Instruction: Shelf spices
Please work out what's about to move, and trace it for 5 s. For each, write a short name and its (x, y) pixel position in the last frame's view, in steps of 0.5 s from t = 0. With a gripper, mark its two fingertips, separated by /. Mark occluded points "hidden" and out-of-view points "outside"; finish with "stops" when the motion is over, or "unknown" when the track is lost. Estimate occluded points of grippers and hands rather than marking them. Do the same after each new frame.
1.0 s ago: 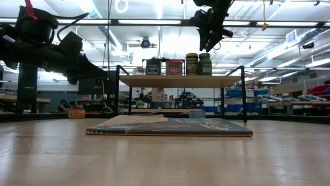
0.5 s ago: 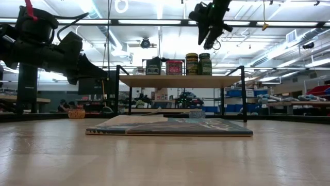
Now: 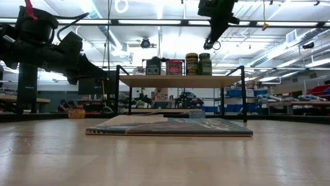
robot's left gripper: (107, 75)/(107, 75) (107, 75)/(107, 75) (107, 75)/(107, 74) (109, 67)/(109, 66) (111, 52)/(111, 51) (110, 48)/(110, 47) (106, 51)/(106, 50) (96, 51)/(96, 51) (92, 55)/(92, 55) stops
robot's right gripper: (211, 42)/(212, 42) (217, 42)/(217, 42) (181, 25)/(182, 25) outside (267, 0)/(267, 0) (271, 32)/(271, 32) (266, 46)/(266, 46) (261, 49)/(261, 49) (260, 55)/(260, 55) stops

